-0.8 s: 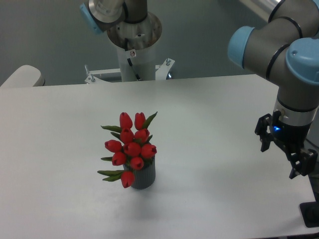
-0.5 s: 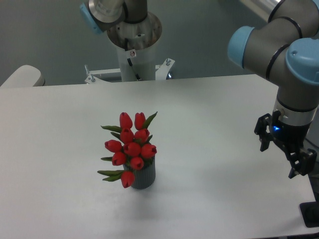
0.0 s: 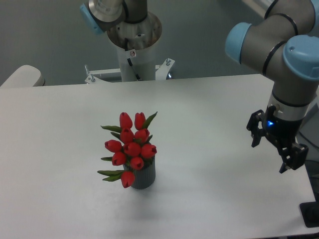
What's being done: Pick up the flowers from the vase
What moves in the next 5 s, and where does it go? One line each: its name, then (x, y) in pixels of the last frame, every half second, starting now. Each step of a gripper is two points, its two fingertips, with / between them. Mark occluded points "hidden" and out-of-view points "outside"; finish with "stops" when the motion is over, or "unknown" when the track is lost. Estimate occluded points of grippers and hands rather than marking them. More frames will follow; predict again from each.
red tulip bouquet: (131, 149) (131, 149) (131, 149) (131, 149) (131, 149) (131, 149) (131, 149) (131, 149) (132, 152) (136, 152) (139, 143)
gripper: (283, 170)/(257, 146) (271, 156)/(243, 135) (246, 149)/(219, 130) (208, 147)/(182, 127) (171, 147)/(147, 127) (158, 154)/(135, 134) (156, 160)/(133, 139) (150, 164)/(128, 142) (143, 163)/(132, 152) (143, 161)/(134, 152) (144, 156)/(135, 147)

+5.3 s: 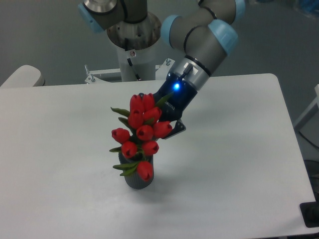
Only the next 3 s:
red tulip bouquet: (141, 135) (146, 121) (168, 97) (226, 120) (281, 156) (286, 166) (286, 166)
gripper: (144, 147)/(134, 138) (149, 136)/(136, 127) (165, 118)/(149, 109) (223, 138)/(207, 130) (274, 173)/(258, 166) (279, 181)/(263, 174) (280, 180)/(264, 173)

